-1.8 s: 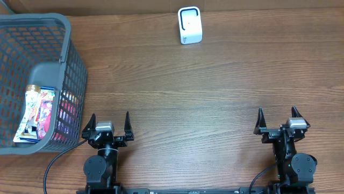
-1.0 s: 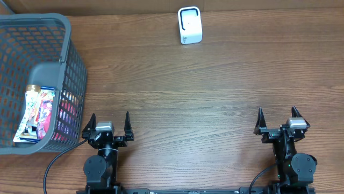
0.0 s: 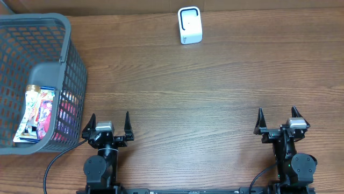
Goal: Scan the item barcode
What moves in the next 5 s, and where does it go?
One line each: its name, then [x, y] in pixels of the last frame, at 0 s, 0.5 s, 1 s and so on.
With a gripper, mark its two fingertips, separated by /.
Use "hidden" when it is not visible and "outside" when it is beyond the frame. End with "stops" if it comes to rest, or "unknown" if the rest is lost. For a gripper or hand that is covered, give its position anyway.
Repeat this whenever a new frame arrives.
pink and purple pack: [56, 119] [56, 119] [56, 119] hidden [56, 119] [56, 119] [56, 119] [56, 119] [56, 119] [31, 73] [58, 36]
small orange packet: hidden hidden hidden hidden hidden hidden hidden hidden hidden [69, 101] [68, 110]
robot's left gripper: [95, 115]/[124, 113] [126, 108]/[149, 122] [111, 102]/[142, 117] [54, 60]/[95, 58] outside outside/[13, 79] [22, 115]/[47, 98] [39, 128]/[62, 113] [50, 121]/[50, 121] [19, 73]/[19, 73] [50, 41]/[50, 41]

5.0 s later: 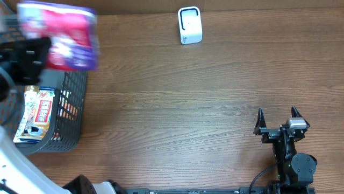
pink and purple pack: [58, 36] [159, 87] [192, 103] [191, 103] [191, 103] [191, 103] [191, 103] [191, 103] [189, 104] [198, 97] [211, 97]
robot's left gripper: [50, 41]/[50, 41] [172, 87]/[172, 87] [177, 98]/[196, 99] [130, 58]/[160, 54] [72, 57]/[101, 41] stops
robot's right gripper: [260, 109]/[291, 107] [260, 109]/[291, 108] [260, 109]/[291, 108] [260, 109]/[291, 108] [252, 110]/[283, 103] [241, 122]/[267, 100] [229, 92]/[235, 91] [194, 104]/[207, 111] [193, 104]/[202, 108] [199, 92]/[199, 92] [216, 98]/[230, 100]

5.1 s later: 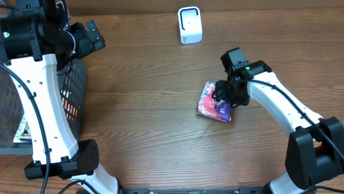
pink and purple pack: [216, 102] [216, 102] [223, 100] [212, 100] [201, 100] [191, 100] stops
robot's left gripper: [72, 58]/[101, 41] [72, 58]/[101, 41] [72, 58]/[101, 41] [72, 58]/[101, 41] [72, 58]/[101, 41] [72, 57]/[101, 41] [72, 58]/[101, 41] [72, 58]/[101, 41] [71, 53]/[100, 37] [76, 35]/[105, 20] outside
robot's right gripper: [218, 99]/[234, 101] [195, 94]/[214, 90] [210, 104]/[215, 102] [190, 88]/[190, 88] [172, 101]/[172, 101] [222, 84]/[233, 89] [203, 89]/[218, 88] [198, 92]/[224, 89] [249, 60]/[279, 66] [257, 56]/[287, 64] [257, 56]/[287, 64]

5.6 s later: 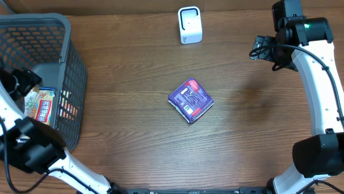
pink and purple pack: [191, 100] [191, 100] [191, 100] [191, 100] [191, 100] [196, 100] [196, 100] [196, 100] [196, 100] [196, 100] [199, 100]
yellow snack bag: [42, 115] [42, 115] [42, 114] [39, 97] [45, 53] [147, 109] [147, 109] [147, 109] [147, 111] [159, 95] [167, 97]
robot's left gripper: [23, 109]/[41, 88] [46, 119]/[66, 102] [42, 118]/[57, 106] [39, 98]/[39, 98] [27, 28]/[27, 28] [153, 50]/[156, 50] [136, 84]/[158, 83] [138, 115]/[159, 117] [143, 116]/[143, 116] [158, 79]/[158, 79] [135, 64]/[140, 62]

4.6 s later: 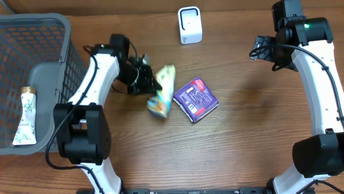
yellow snack bag: [162, 92] [168, 98] stops
small orange packet: hidden [67, 114] [67, 114] hidden hidden hidden [67, 76] [115, 63] [144, 99] [149, 109] [149, 109]
robot's left gripper: [158, 88]/[160, 87] [123, 49]/[135, 44] outside [21, 114]/[38, 88] [61, 128]/[69, 105] [68, 122]/[69, 117] [8, 67]/[8, 66] [139, 67]/[139, 67] [138, 95]/[145, 93] [112, 69]/[140, 59] outside/[12, 79]

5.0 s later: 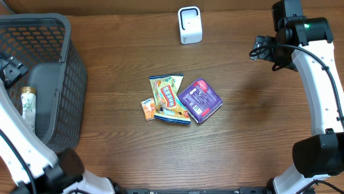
white tube with gold cap: [26, 116] [26, 116] [26, 116] [26, 116] [26, 116] [33, 108] [32, 80] [89, 48] [188, 54] [228, 76] [231, 83]
robot's left gripper: outside/[12, 75] [14, 102]/[40, 87] [15, 102]/[39, 92] [21, 104]/[46, 97] [16, 111]/[40, 102] [36, 113]/[49, 108] [53, 89]/[53, 88] [37, 15]/[38, 15] [200, 44]/[200, 44] [233, 78]/[234, 78] [212, 61]/[219, 59]

